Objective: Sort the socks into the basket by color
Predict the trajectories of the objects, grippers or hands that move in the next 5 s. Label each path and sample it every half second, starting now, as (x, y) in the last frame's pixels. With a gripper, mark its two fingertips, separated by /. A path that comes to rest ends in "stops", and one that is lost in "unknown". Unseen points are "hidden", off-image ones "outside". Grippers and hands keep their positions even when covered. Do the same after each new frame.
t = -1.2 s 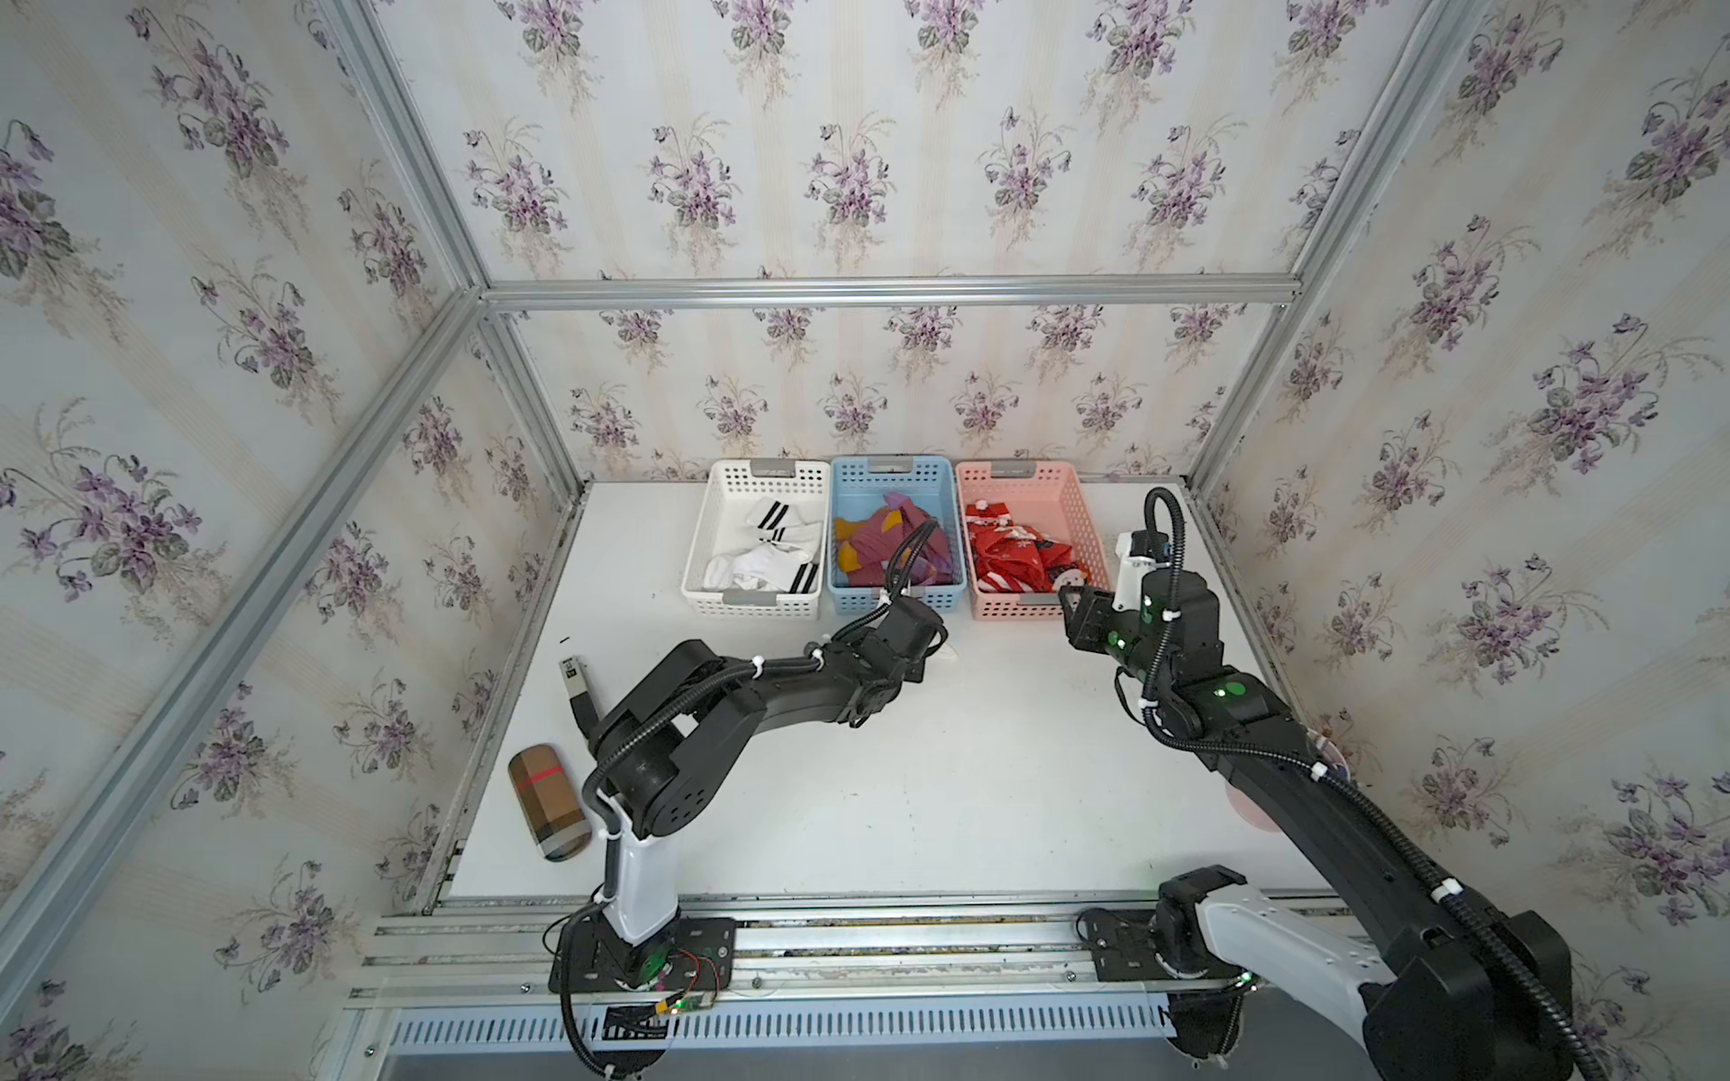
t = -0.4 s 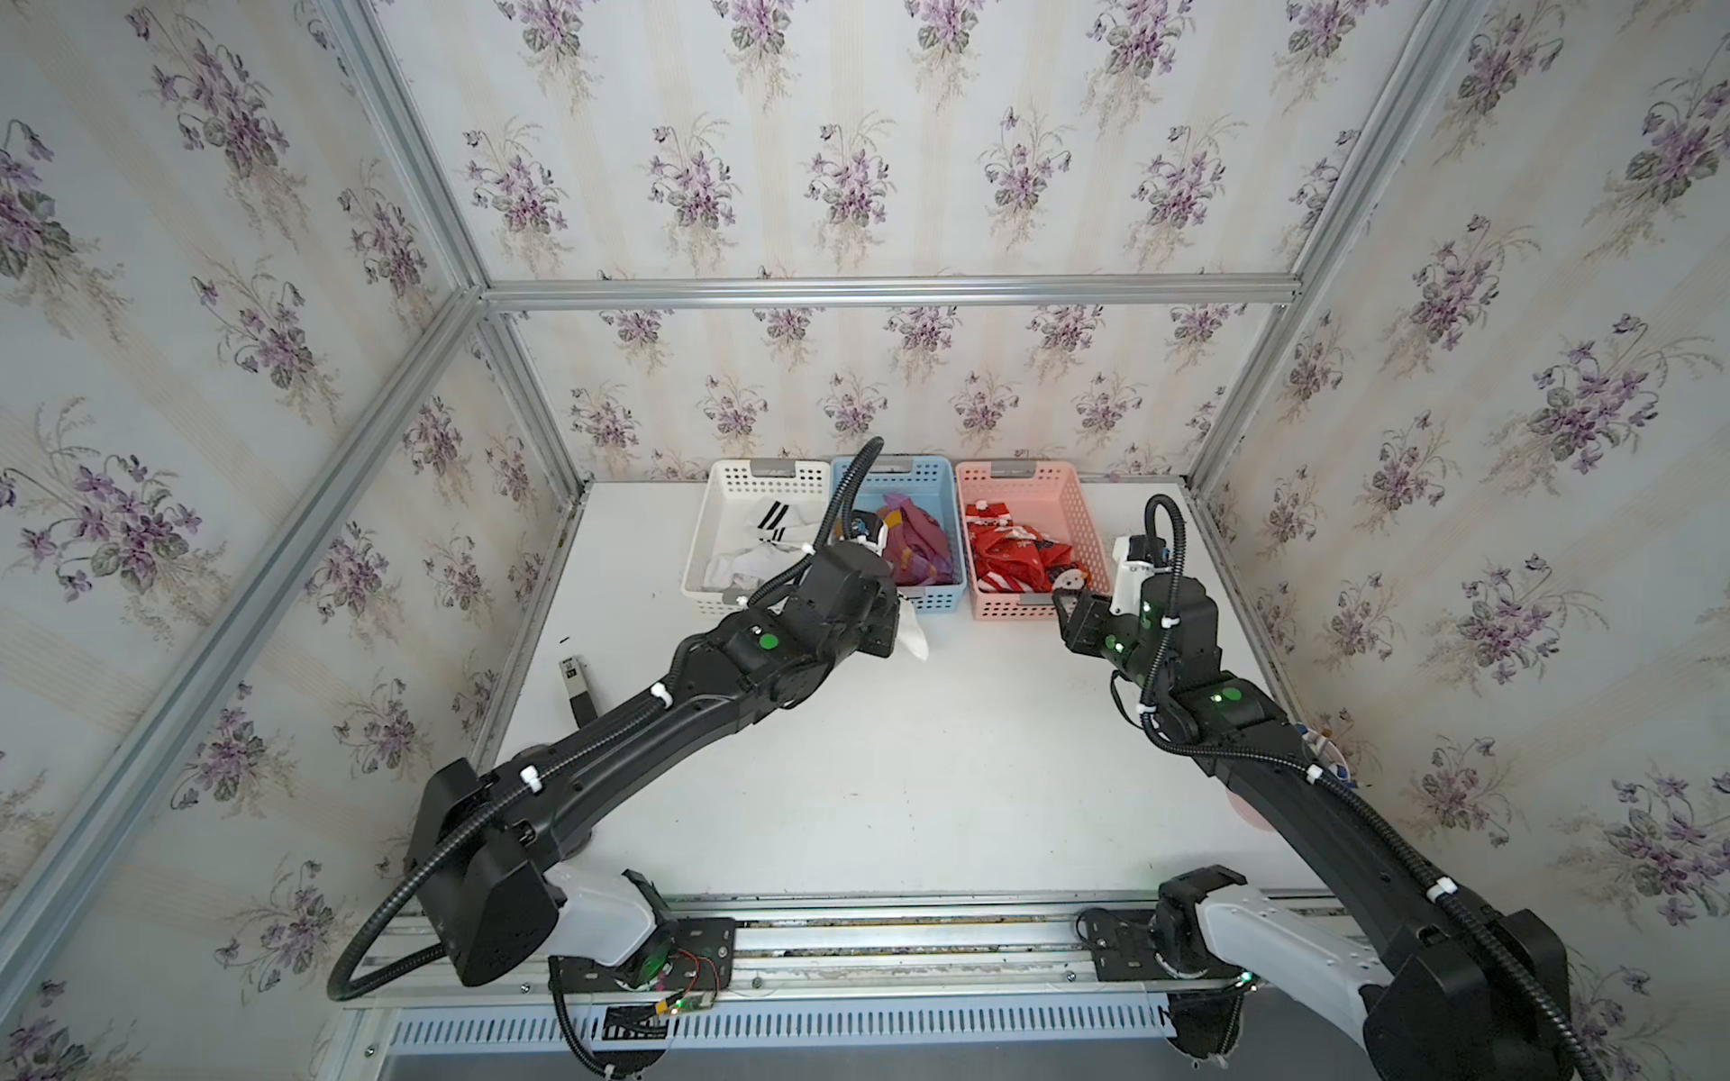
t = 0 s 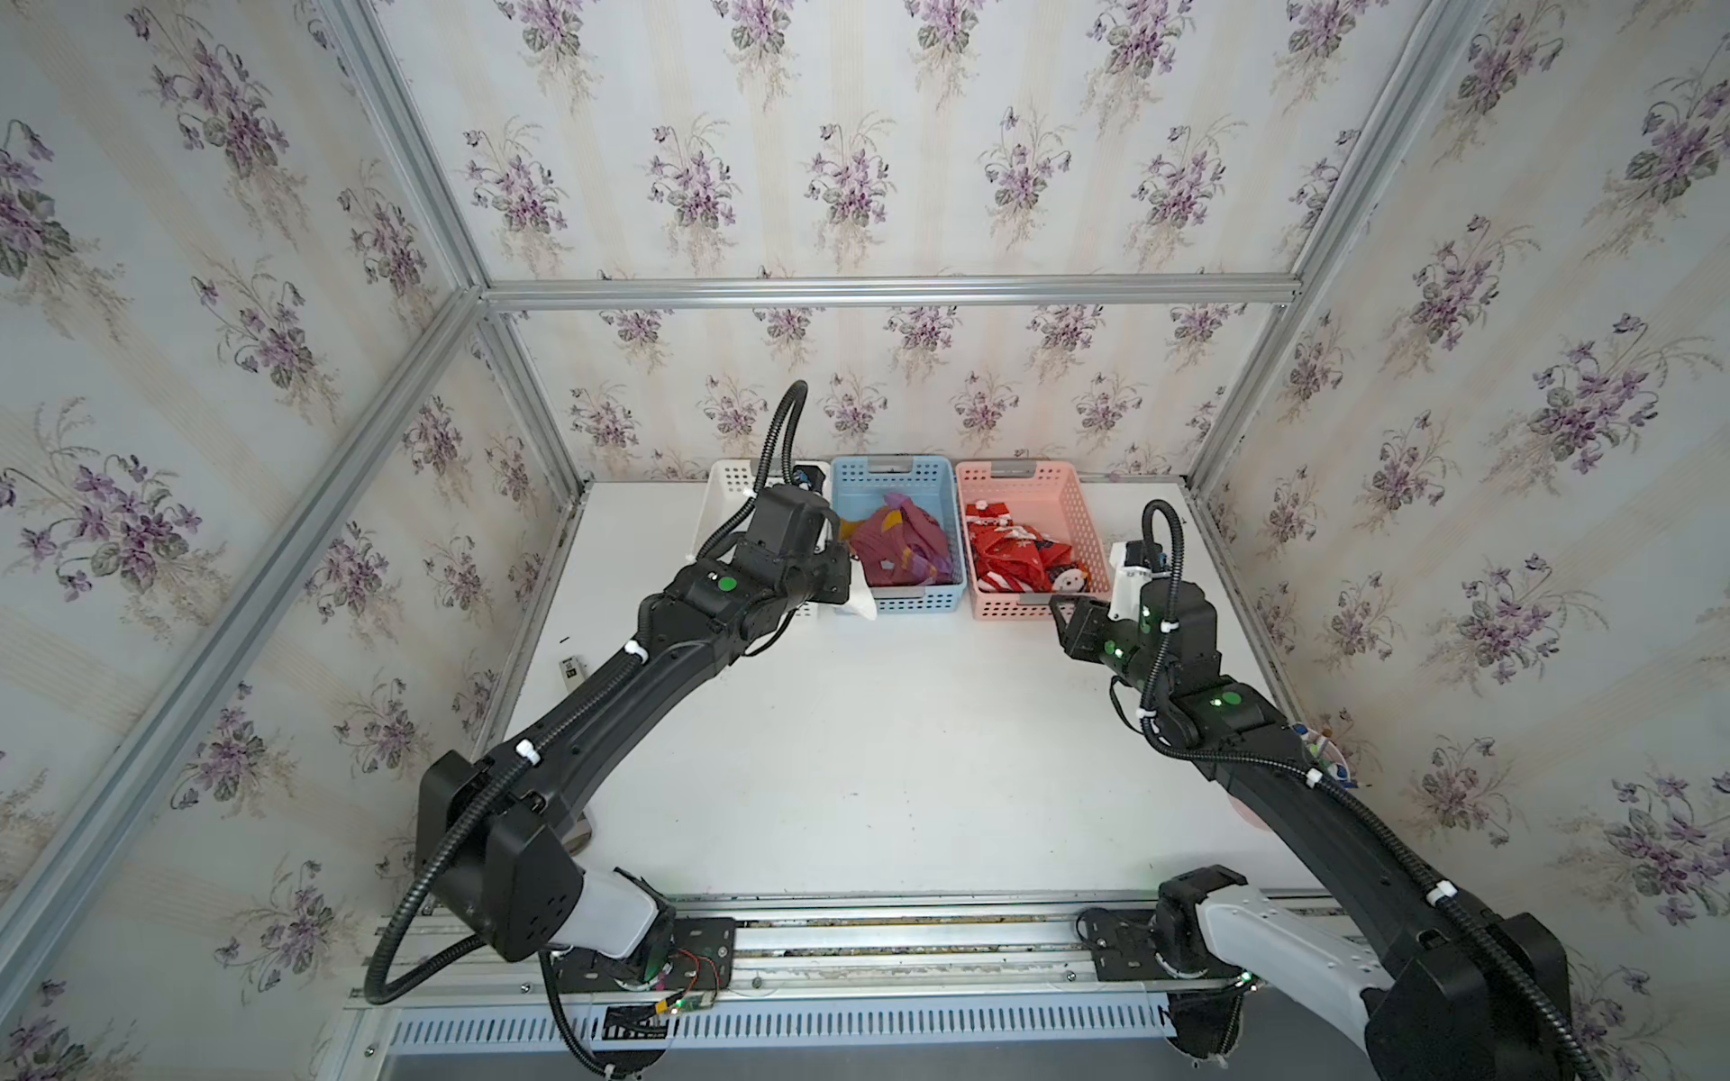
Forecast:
white sock with black stripes: (852, 584) (812, 536) (788, 517) (776, 527) stops
robot's left gripper: (830, 554)/(836, 555) (788, 495)/(792, 494) (764, 463)/(768, 463) (750, 459)/(764, 456) (737, 476)/(766, 471) (690, 502)/(743, 491) (617, 575)/(694, 557) (612, 596)/(687, 575) (646, 636)/(713, 627) (648, 637)/(713, 632) (668, 629)/(732, 631)
robot's right gripper: (1054, 597)/(1076, 600) (1054, 594)/(1077, 597) (1061, 594)/(1085, 598) (1060, 596)/(1083, 600) (1057, 598)/(1081, 602) (1056, 590)/(1095, 597) (1055, 562)/(1120, 571) (1088, 549)/(1159, 564) (1087, 593)/(1158, 602) (1094, 604)/(1163, 612) (1096, 622)/(1162, 626)

